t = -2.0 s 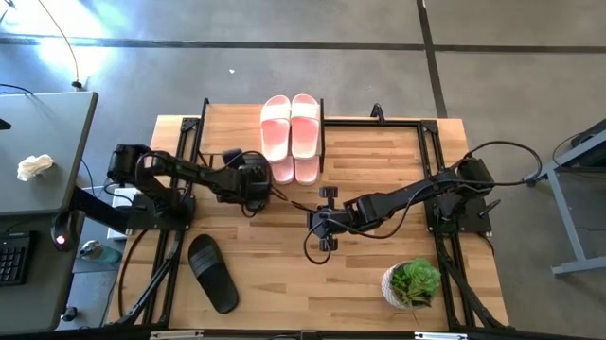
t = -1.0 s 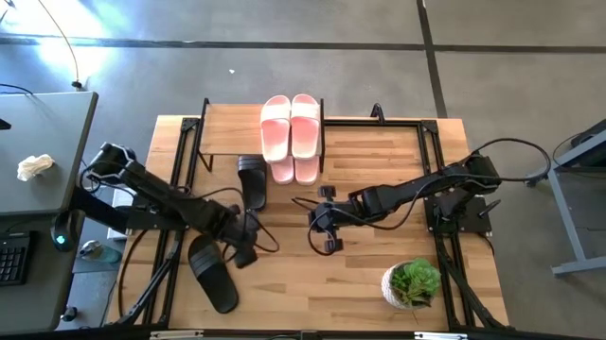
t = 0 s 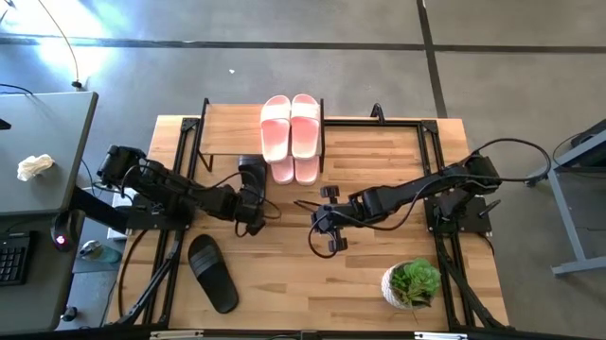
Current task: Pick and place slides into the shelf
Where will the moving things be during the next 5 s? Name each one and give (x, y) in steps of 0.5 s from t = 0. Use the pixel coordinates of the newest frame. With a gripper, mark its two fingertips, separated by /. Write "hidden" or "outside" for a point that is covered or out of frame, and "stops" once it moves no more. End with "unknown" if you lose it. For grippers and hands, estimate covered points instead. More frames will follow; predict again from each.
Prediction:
black slide sandal: (252, 171) (253, 159) (254, 152) stops
robot's left gripper: (249, 209)/(249, 209) (250, 195)/(250, 195) (253, 188)/(253, 188) (256, 200)/(257, 201) (258, 219)/(260, 222) (241, 265)/(242, 268) (214, 246)/(218, 250) (210, 251)/(214, 256) (197, 264)/(201, 269) (203, 269)/(208, 273) (203, 266)/(207, 270)

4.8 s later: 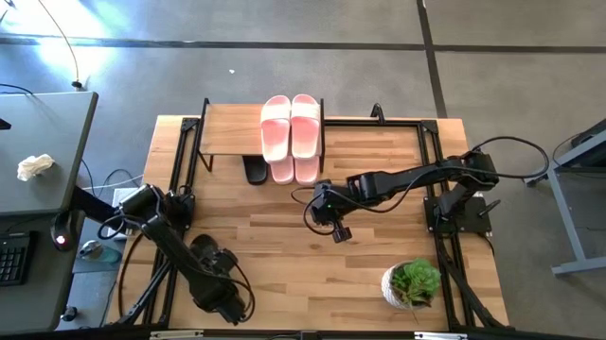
black slide sandal: (214, 273) (215, 271) (216, 269) (225, 261) (245, 246) (246, 226) (229, 206) (228, 196) (231, 186) (231, 178) (231, 178)
robot's left gripper: (204, 269)/(208, 273) (200, 263)/(205, 267) (200, 259)/(201, 259) (215, 259)/(216, 259) (244, 243)/(244, 243) (241, 208)/(241, 208) (218, 184)/(218, 184) (221, 182)/(221, 182) (222, 173)/(222, 173) (226, 167)/(226, 167) (222, 169)/(225, 175)
robot's right gripper: (318, 219)/(318, 219) (318, 219)/(318, 219) (318, 219)/(318, 219) (317, 217)/(317, 217) (321, 202)/(321, 202) (333, 195)/(333, 195) (330, 192)/(330, 192) stops

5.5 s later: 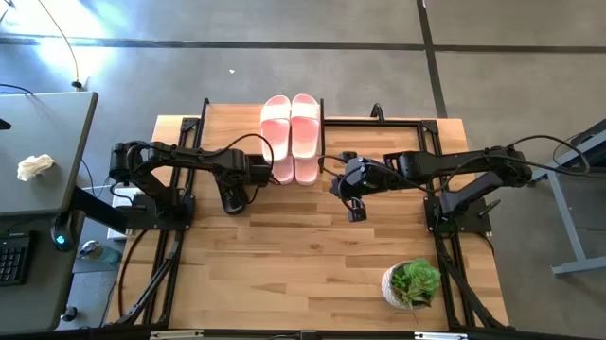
black slide sandal: (231, 178) (230, 178) (230, 178) (230, 178) (229, 174) (228, 162) (228, 155) stops
robot's left gripper: (221, 177)/(226, 186) (249, 232)/(250, 236) (249, 241)/(249, 242) (234, 232)/(234, 232) (232, 222)/(232, 222) (232, 203)/(232, 203) (230, 192)/(230, 192) (229, 186)/(229, 186) (234, 189)/(234, 189) (277, 210)/(277, 210) (330, 228)/(330, 228)
robot's right gripper: (330, 192)/(330, 192) (331, 193)/(331, 193) (333, 193)/(333, 193) (332, 192)/(332, 192) (332, 192)/(332, 192) (332, 193)/(332, 193) (332, 193)/(332, 193) (332, 195)/(332, 195) (332, 195)/(332, 195) (346, 196)/(346, 196) (360, 196)/(360, 196)

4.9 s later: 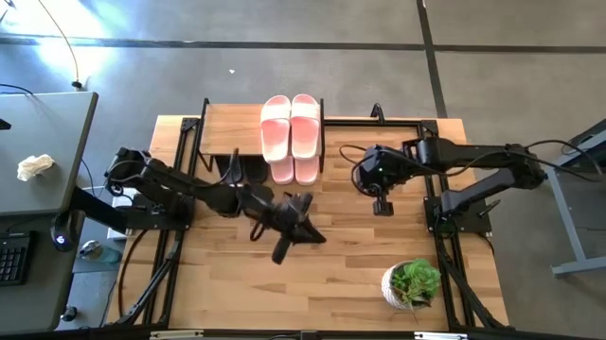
robot's left gripper: (327, 241)/(327, 241) (318, 197)/(318, 197) (253, 151)/(253, 151) (204, 139)/(204, 139) (186, 137)/(186, 137) (176, 141)/(176, 141) (192, 149)/(192, 149) (218, 164)/(218, 164) (229, 172)/(229, 172) (236, 180)/(236, 180) (239, 182)/(239, 182)
robot's right gripper: (360, 193)/(360, 193) (346, 219)/(346, 219) (349, 175)/(349, 175) (431, 136)/(431, 136) (440, 144)/(440, 144) (440, 147)/(440, 147) (433, 149)/(433, 149) (405, 165)/(405, 165) (393, 175)/(393, 174) (383, 181)/(383, 181) (378, 183)/(378, 183)

